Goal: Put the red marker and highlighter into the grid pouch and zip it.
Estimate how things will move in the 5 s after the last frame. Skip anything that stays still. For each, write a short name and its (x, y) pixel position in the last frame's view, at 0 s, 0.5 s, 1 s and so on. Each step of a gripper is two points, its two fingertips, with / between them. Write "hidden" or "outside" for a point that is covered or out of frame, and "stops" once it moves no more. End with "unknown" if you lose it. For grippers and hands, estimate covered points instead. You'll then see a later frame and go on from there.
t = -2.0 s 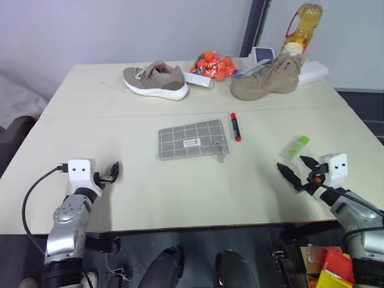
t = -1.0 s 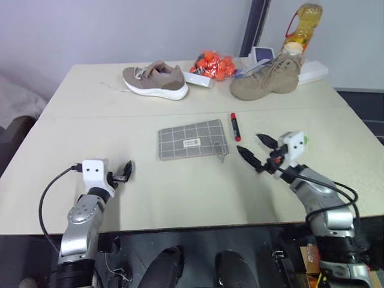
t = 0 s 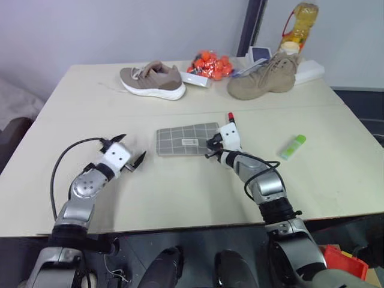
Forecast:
gray grid pouch: (190, 140) (188, 140) (186, 137) (182, 137) (178, 137) (175, 136) (173, 133) (171, 130) (168, 131) (169, 129) (170, 125)
red and black marker: (233, 127) (232, 126) (230, 125) (230, 125) (230, 125) (230, 125) (230, 125) (230, 125) (230, 125) (227, 124) (213, 120)
left gripper: (146, 151)/(127, 134) (170, 156)/(166, 129) (170, 139)/(170, 137) (165, 144)/(165, 141) (160, 149)/(159, 145) (157, 151)/(156, 147) (154, 148)/(153, 145) (152, 146)/(151, 142) (149, 144)/(148, 141) (150, 143)/(149, 140) (149, 140)/(148, 137)
right gripper: (207, 143)/(208, 141) (206, 144)/(207, 142) (203, 145)/(204, 143) (202, 144)/(209, 140) (201, 143)/(214, 137) (202, 142)/(214, 136) (201, 143)/(214, 136) (200, 145)/(215, 137) (214, 137)/(228, 128) (226, 131)/(231, 129) (218, 128)/(223, 124)

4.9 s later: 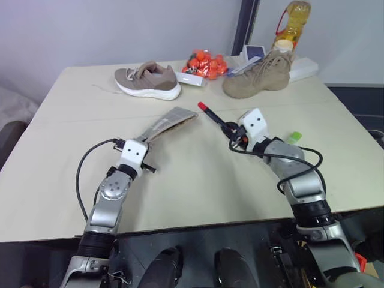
gray grid pouch: (169, 125) (171, 124) (172, 125) (172, 124) (175, 128) (185, 135) (183, 135) (180, 132) (181, 130) (181, 129) (185, 129)
red and black marker: (216, 118) (201, 128) (197, 133) (198, 133) (201, 136) (199, 138) (192, 136) (189, 134) (187, 132) hidden hidden
green highlighter: (290, 145) (290, 145) (290, 145) (290, 145) (290, 145) (291, 145) (291, 145) (290, 144) (250, 131) (217, 132) (210, 138)
left gripper: (149, 140)/(148, 137) (150, 139)/(149, 136) (150, 139)/(149, 136) (150, 139)/(149, 136) (158, 142)/(156, 139) (168, 149)/(167, 144) (168, 149)/(167, 144) (166, 146)/(165, 142) (166, 144)/(164, 140) stops
right gripper: (221, 126)/(225, 122) (208, 137)/(213, 132) (206, 142)/(211, 136) (207, 141)/(212, 136) (210, 143)/(214, 137) (205, 154)/(212, 134) (244, 143)/(259, 127) (277, 143)/(290, 139) (250, 142)/(259, 136) (224, 144)/(232, 136) (219, 148)/(227, 137)

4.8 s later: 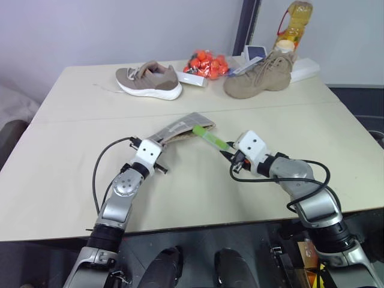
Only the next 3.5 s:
gray grid pouch: (181, 129) (190, 130) (198, 131) (207, 127) (214, 115) (214, 112) (205, 120) (198, 138)
green highlighter: (212, 139) (208, 136) (204, 134) (202, 133) hidden hidden hidden hidden
left gripper: (164, 142)/(163, 139) (170, 141)/(168, 138) (175, 140)/(173, 137) (183, 137)/(181, 135) (195, 131)/(193, 129) (198, 131)/(197, 129) (186, 131)/(185, 129) (175, 153)/(159, 143)
right gripper: (220, 151)/(227, 142) (217, 145)/(227, 129) (215, 139)/(227, 115) (207, 136)/(223, 112) (193, 139)/(211, 123) (196, 133)/(202, 129) (237, 115)/(238, 113) (246, 136)/(263, 125)

